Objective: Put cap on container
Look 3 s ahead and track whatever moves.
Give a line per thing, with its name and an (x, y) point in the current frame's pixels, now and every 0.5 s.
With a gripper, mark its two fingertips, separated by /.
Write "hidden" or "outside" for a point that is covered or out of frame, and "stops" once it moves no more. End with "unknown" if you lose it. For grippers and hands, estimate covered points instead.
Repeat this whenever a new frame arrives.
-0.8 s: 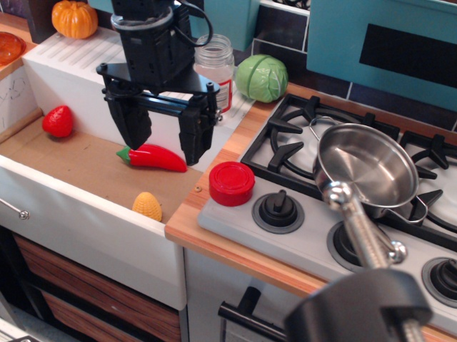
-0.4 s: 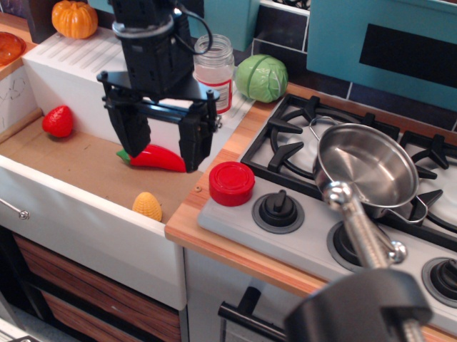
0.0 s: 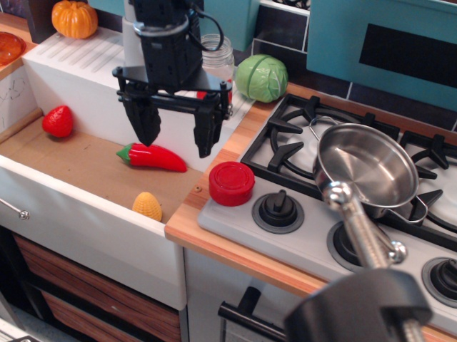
red round cap: (231, 184) (231, 184) (231, 184) (232, 182) (214, 139) (194, 77) (195, 42)
black robot gripper: (147, 145)/(204, 157) (174, 169)/(229, 181) (191, 187)/(246, 198) (201, 194)/(254, 203) (185, 155)/(237, 159) (167, 95)/(219, 93) (171, 62)/(221, 57)

